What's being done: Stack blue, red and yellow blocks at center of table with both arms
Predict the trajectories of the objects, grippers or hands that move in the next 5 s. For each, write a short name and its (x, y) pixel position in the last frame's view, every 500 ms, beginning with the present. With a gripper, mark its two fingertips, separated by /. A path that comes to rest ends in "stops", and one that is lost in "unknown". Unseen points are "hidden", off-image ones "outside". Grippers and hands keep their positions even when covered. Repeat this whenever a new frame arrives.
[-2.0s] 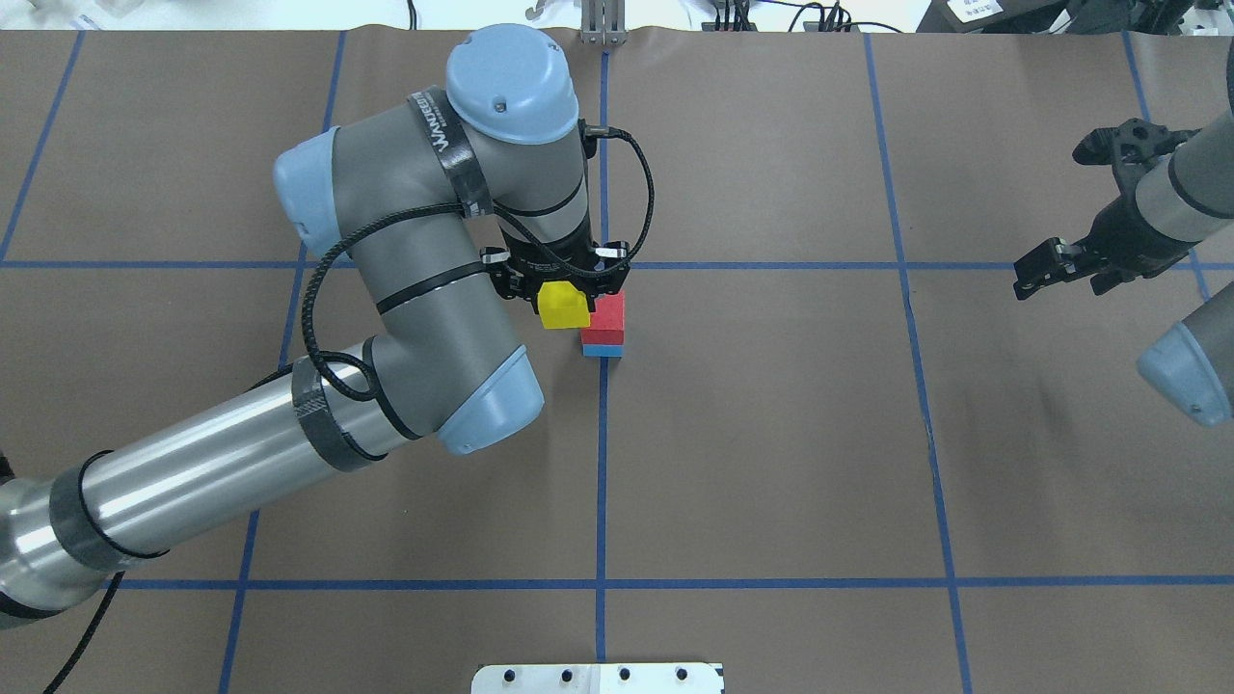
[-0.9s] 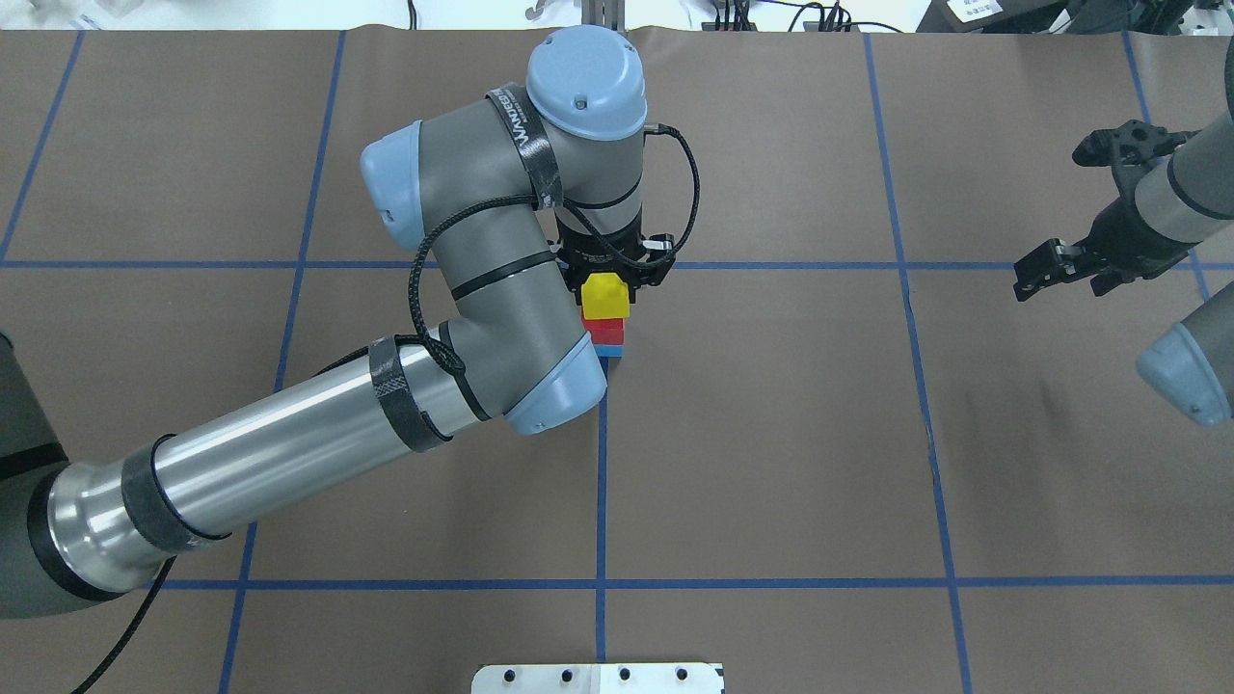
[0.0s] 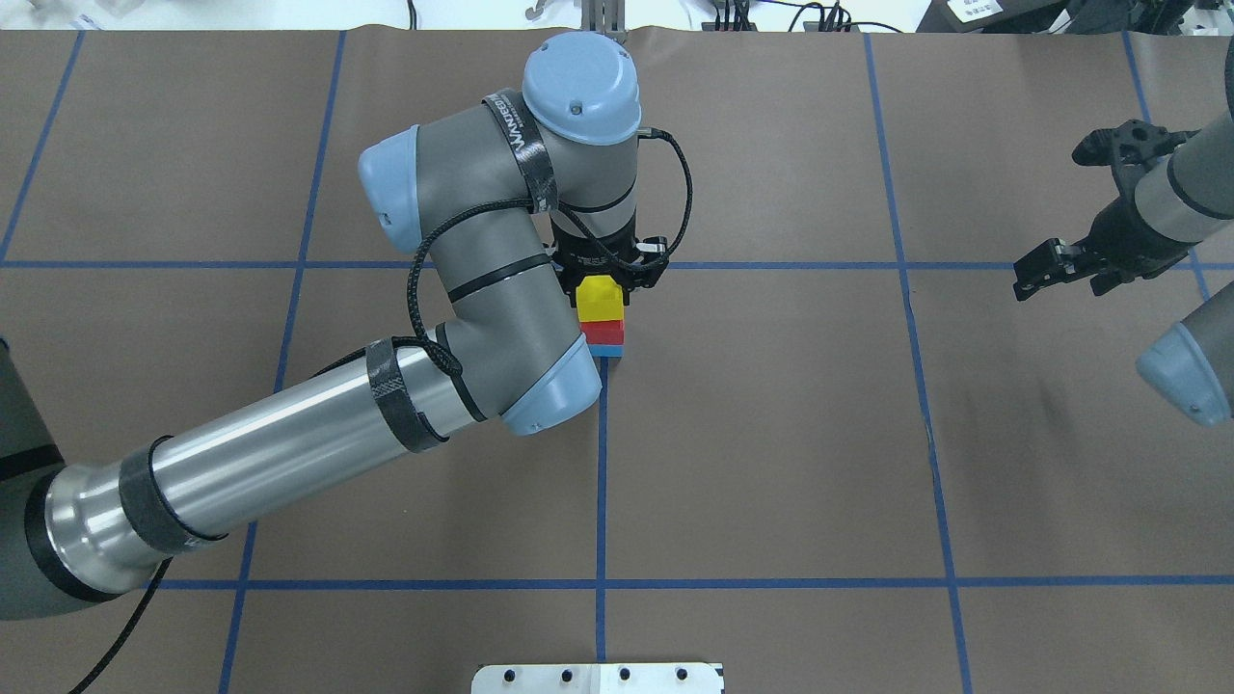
robot's left gripper: (579, 302)/(623, 301) (580, 303)/(624, 301) (580, 303)/(624, 301) (580, 303)/(624, 301) (581, 305)/(625, 304) (581, 306)/(625, 305) (580, 307)/(624, 306) (570, 307)/(630, 306) (564, 301)/(642, 299) (446, 274)/(529, 279) (131, 239)/(210, 262)

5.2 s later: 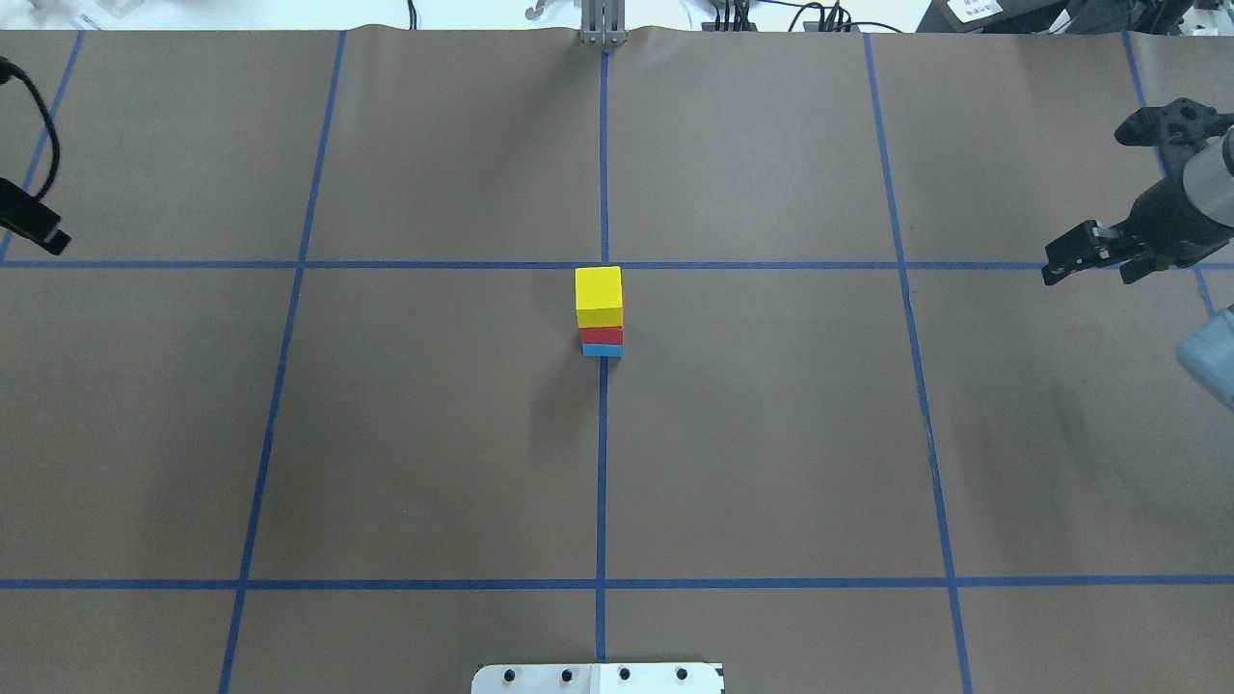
robot's left gripper: outside/(73, 250) outside outside outside outside outside outside outside outside outside outside
robot's right gripper: (1047, 280)/(1120, 277) (1130, 269)/(1201, 270) (1192, 256)/outside (1211, 242)/outside (1208, 236)/outside (1208, 232)/outside (1210, 233)/outside (1225, 247)/outside outside outside outside

